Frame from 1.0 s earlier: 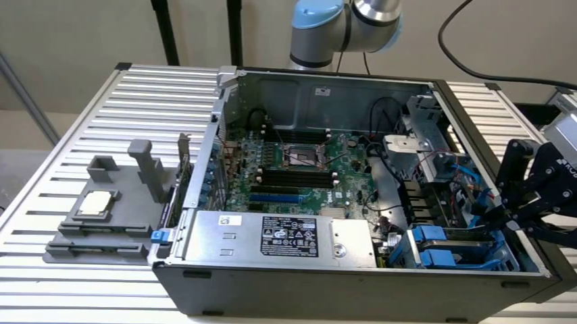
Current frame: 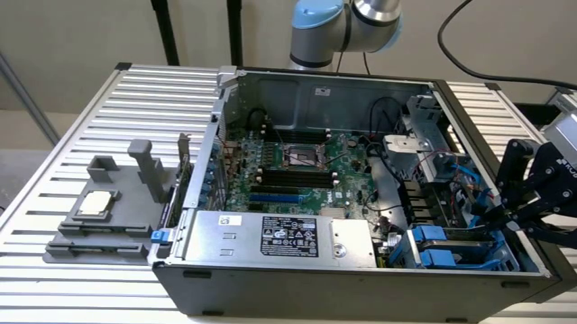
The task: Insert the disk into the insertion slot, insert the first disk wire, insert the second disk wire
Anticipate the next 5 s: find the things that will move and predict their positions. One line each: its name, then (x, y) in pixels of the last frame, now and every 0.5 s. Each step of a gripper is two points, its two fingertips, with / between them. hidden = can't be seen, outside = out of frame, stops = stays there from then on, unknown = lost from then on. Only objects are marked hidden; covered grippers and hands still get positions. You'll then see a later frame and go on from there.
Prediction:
gripper: (495, 219)/(498, 224) (494, 215)/(500, 227) (497, 215)/(504, 226) (499, 215)/(506, 226) (499, 216)/(505, 226) (500, 218)/(503, 223) (496, 219)/(499, 224) (492, 219)/(495, 224) (486, 218)/(489, 223) (478, 218)/(481, 223) (478, 219)/(480, 224)

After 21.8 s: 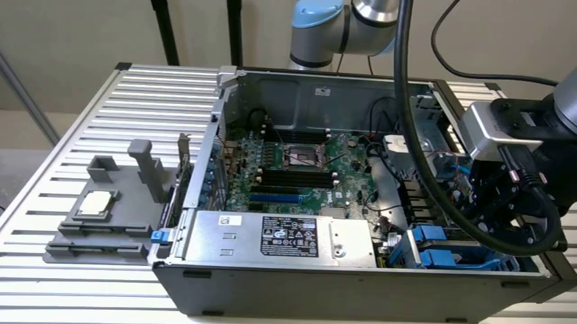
gripper: (474, 217)/(478, 228) (478, 214)/(482, 225) (487, 206)/(492, 218) (493, 199)/(499, 211) (484, 196)/(489, 208) (475, 189)/(480, 201) (470, 186)/(475, 197) (476, 190)/(481, 201) (478, 193)/(483, 204) (477, 194)/(484, 208) (476, 195)/(484, 212)

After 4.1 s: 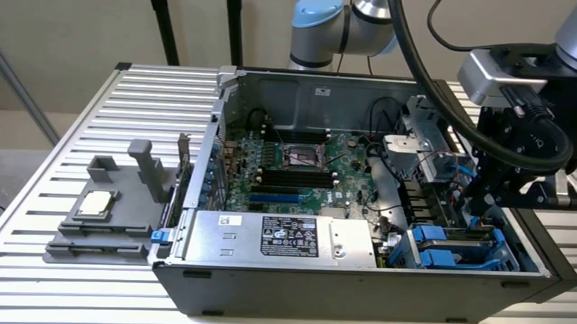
gripper: (478, 194)/(483, 204) (477, 193)/(485, 210) (476, 196)/(484, 212) (477, 199)/(483, 212) (478, 203)/(483, 212) (478, 206)/(481, 210) (475, 208)/(477, 213) (469, 211)/(471, 216) (467, 213)/(469, 217) (465, 215)/(467, 220) (463, 218)/(465, 222)

